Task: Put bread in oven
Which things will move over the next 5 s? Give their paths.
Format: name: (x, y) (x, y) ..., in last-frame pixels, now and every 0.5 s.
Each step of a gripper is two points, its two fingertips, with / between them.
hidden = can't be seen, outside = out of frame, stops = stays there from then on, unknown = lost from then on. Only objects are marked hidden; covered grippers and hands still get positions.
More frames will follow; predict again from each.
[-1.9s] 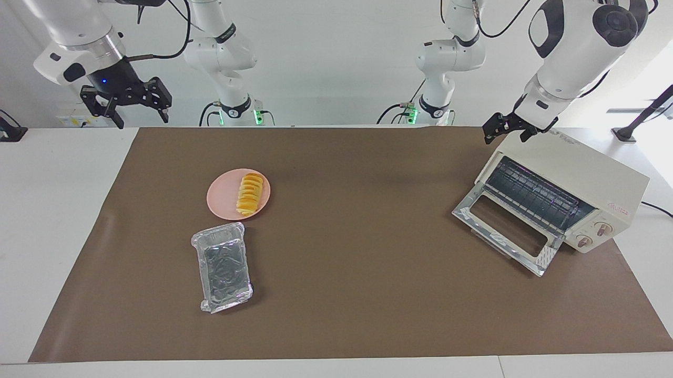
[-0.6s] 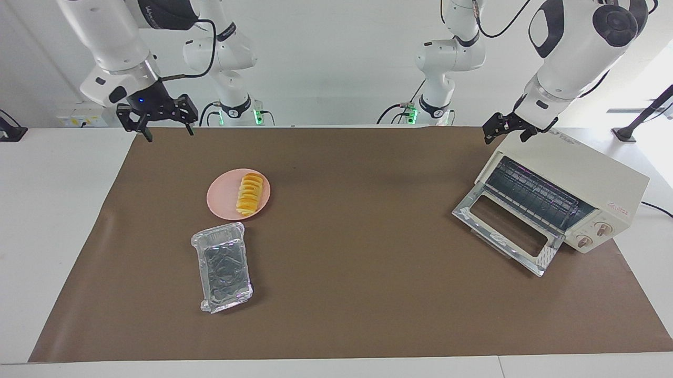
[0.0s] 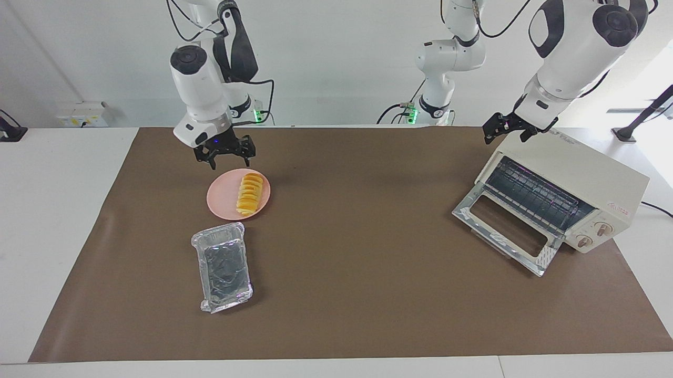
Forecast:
yellow ridged bread: (249, 193) (249, 193) (249, 193) (249, 193) (249, 194) (249, 195) (229, 201) (214, 219) (220, 253) (226, 280) (226, 282)
robot's right gripper: (223, 174)/(253, 171) (232, 198)/(261, 195) (232, 199)/(260, 197) (233, 202)/(260, 200) (238, 203)/(257, 202) (246, 204)/(250, 204) (232, 199)/(236, 198) (209, 222)/(213, 221) (218, 261)/(222, 260) (224, 287)/(228, 285) (223, 288)/(235, 284)

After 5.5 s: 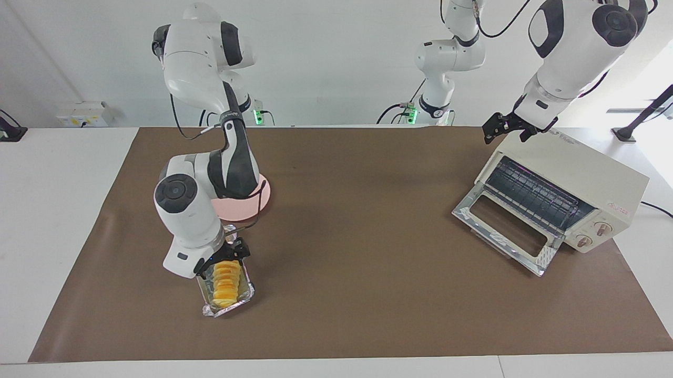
yellow ridged bread: (226, 283) (226, 281) (226, 280) (227, 278) (229, 271) (233, 258) (268, 241) (344, 225) (363, 227) stops
aluminium foil tray: (223, 271) (223, 271) (223, 271) (224, 270) (225, 263) (229, 250) (265, 232) (345, 215) (364, 218) stops
robot's right gripper: (205, 276)/(238, 264) (173, 285)/(208, 270) (177, 293)/(208, 275) (194, 288)/(203, 283) (203, 285)/(203, 285) (204, 262)/(205, 262) (280, 229)/(280, 229) (333, 222)/(334, 222) (345, 224)/(345, 224) (338, 223)/(348, 222) (297, 209)/(329, 206)

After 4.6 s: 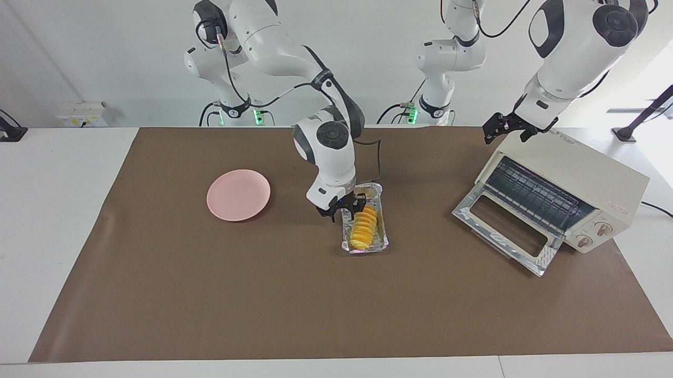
yellow ridged bread: (364, 227) (364, 227) (364, 227) (364, 227) (364, 227) (376, 221) (434, 219) (500, 226) (540, 222) (548, 217) (544, 215)
aluminium foil tray: (363, 217) (363, 217) (363, 217) (363, 217) (363, 217) (374, 213) (427, 212) (492, 218) (532, 213) (542, 209) (538, 206)
robot's left gripper: (489, 142)/(522, 139) (450, 153)/(485, 151) (340, 196)/(370, 196) (323, 207)/(350, 205) (333, 212)/(344, 211) (344, 212)/(344, 212) (405, 212)/(406, 212) (476, 225)/(477, 224) (513, 220)/(513, 220) (518, 211)/(519, 211) (511, 210)/(512, 209)
robot's right gripper: (333, 220)/(350, 218) (267, 206)/(301, 201) (165, 188)/(203, 179) (148, 150)/(188, 140) (130, 140)/(171, 133) (127, 129)/(168, 123) stops

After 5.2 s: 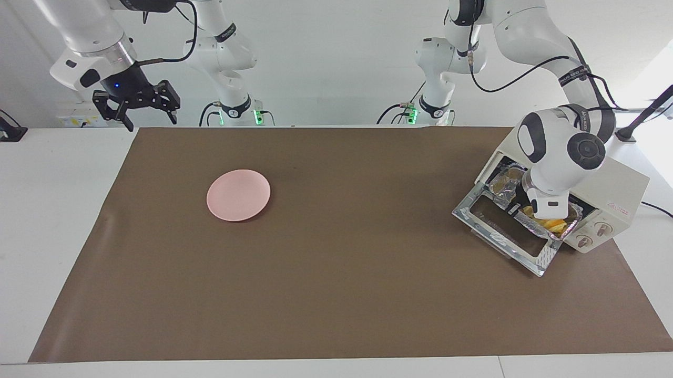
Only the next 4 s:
yellow ridged bread: (543, 214) (551, 207) (548, 206) (541, 204) stops
robot's left gripper: (513, 209)/(514, 209) (522, 206)/(523, 206) (522, 205)/(522, 205) (512, 200)/(514, 198) (511, 215)/(528, 199) (509, 202)/(536, 187) (503, 143)/(537, 139) (495, 141)/(529, 138) (496, 137)/(529, 135)

